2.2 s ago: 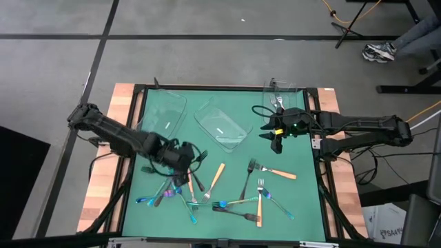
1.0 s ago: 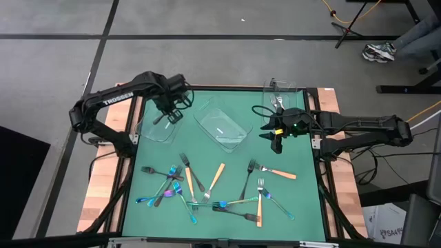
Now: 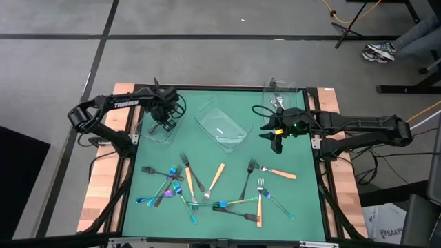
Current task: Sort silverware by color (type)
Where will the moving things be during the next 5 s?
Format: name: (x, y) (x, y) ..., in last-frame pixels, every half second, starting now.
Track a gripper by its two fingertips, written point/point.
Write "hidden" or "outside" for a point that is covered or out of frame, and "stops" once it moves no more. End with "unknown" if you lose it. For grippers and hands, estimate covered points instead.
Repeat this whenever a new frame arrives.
robot's left gripper: (163, 122)/(163, 122) (164, 122)/(164, 122) (165, 121)/(166, 121) (166, 119)/(167, 121) (167, 118)/(169, 120) (166, 119)/(168, 121) (168, 113)/(170, 115) (182, 119)/(184, 122) (191, 141)/(192, 144) stops
robot's right gripper: (260, 135)/(261, 129) (260, 135)/(261, 129) (260, 135)/(261, 129) (260, 135)/(261, 129) (260, 143)/(261, 138) (267, 160)/(268, 154) (274, 177)/(275, 171) (273, 194)/(273, 188) (275, 202)/(276, 196) stops

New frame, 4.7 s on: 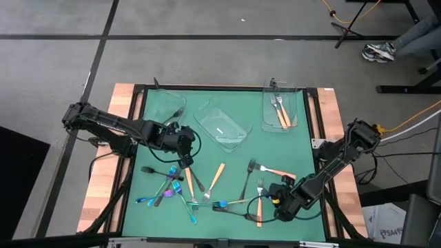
iridescent blue fork: (277, 203) (277, 203) (277, 204) (275, 200) (269, 192) hidden (228, 123) (224, 124) stops
robot's left gripper: (191, 145)/(192, 148) (191, 145)/(192, 148) (191, 145)/(192, 148) (191, 145)/(192, 148) (191, 145)/(192, 148) (191, 145)/(192, 148) (191, 145)/(192, 148) (191, 145)/(192, 148) (191, 145)/(192, 148) (191, 145)/(192, 148) (189, 154)/(191, 158)
robot's right gripper: (273, 203)/(275, 197) (274, 201)/(274, 198) (274, 200)/(274, 200) (275, 196)/(275, 196) (262, 175)/(262, 175) (239, 143)/(239, 143) (221, 120)/(221, 120) (219, 125)/(219, 125) stops

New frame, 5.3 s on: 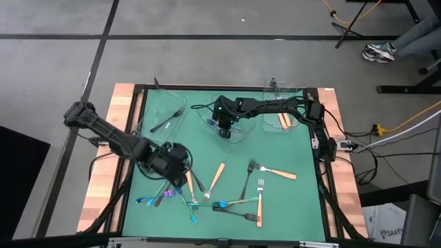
robot's left gripper: (185, 167)/(187, 170) (175, 190)/(176, 193) (166, 200)/(167, 204) (164, 198)/(165, 201) (159, 192)/(160, 195) (160, 193)/(161, 196) (161, 195)/(162, 199) (162, 197)/(163, 201) stops
robot's right gripper: (218, 127)/(219, 123) (218, 125)/(219, 121) (218, 122)/(218, 118) (217, 116)/(218, 113) (217, 124)/(217, 120) (235, 126)/(235, 121) (257, 134)/(257, 128) (264, 145)/(265, 140) (260, 150)/(261, 145) stops

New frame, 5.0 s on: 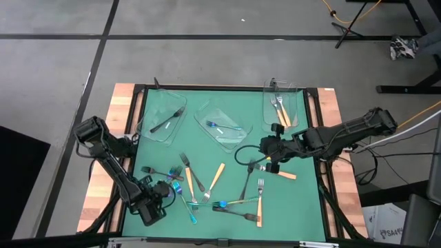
iridescent purple-blue fork: (155, 197) (166, 196) (189, 179) (204, 179) (218, 178) (223, 175) (224, 174) (226, 173) (226, 162) (225, 148) (228, 126)
robot's left gripper: (160, 200)/(160, 200) (179, 198)/(179, 198) (197, 176)/(197, 176) (215, 175)/(215, 175) (226, 176)/(226, 176) (230, 174)/(230, 174) (229, 173)/(230, 174) (229, 173)/(230, 174) (226, 169)/(226, 171) (224, 167)/(225, 168) (224, 172)/(225, 177)
robot's right gripper: (259, 150)/(260, 145) (254, 155)/(255, 150) (239, 161)/(238, 156) (229, 175)/(227, 170) (226, 176)/(224, 171) (226, 177)/(224, 171) (225, 174)/(225, 174) (225, 173)/(225, 173) (224, 165)/(224, 165) (224, 150)/(224, 150) (225, 123)/(225, 122)

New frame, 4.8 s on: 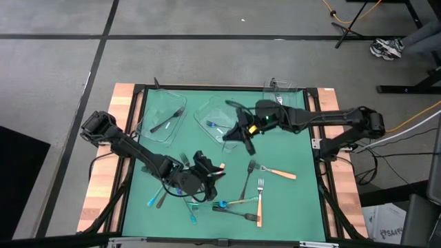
iridescent purple-blue fork: (225, 139) (233, 107) (231, 113) (229, 119) stops
robot's left gripper: (224, 170)/(225, 174) (224, 172)/(225, 176) (223, 172)/(225, 176) (223, 171)/(224, 176) (222, 171)/(224, 176) (222, 171)/(224, 175) (222, 171)/(224, 175) (222, 171)/(224, 175) (222, 171)/(224, 175) (221, 171)/(223, 175) (215, 168)/(217, 172)
robot's right gripper: (224, 138)/(224, 138) (232, 103)/(232, 103) (226, 115)/(226, 115) (224, 124)/(224, 124) (222, 124)/(222, 124) (220, 120)/(220, 120) (220, 120)/(220, 119) (220, 121)/(220, 117) (220, 121)/(220, 117) (220, 113)/(221, 109) (235, 112)/(235, 108)

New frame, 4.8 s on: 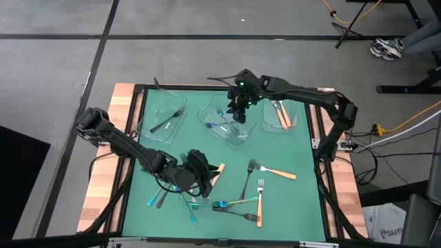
robot's left gripper: (218, 168)/(220, 172) (205, 171)/(208, 174) (198, 179)/(201, 181) (194, 187)/(198, 189) (191, 194)/(195, 195) (191, 195)/(195, 196) (191, 195)/(195, 196) (191, 194)/(193, 195) (191, 194)/(192, 194) (193, 188)/(194, 188) (194, 188)/(194, 188)
robot's right gripper: (228, 112)/(229, 107) (242, 116)/(243, 111) (246, 141)/(245, 136) (257, 165)/(255, 159) (257, 171)/(255, 165) (253, 171)/(251, 166) stops

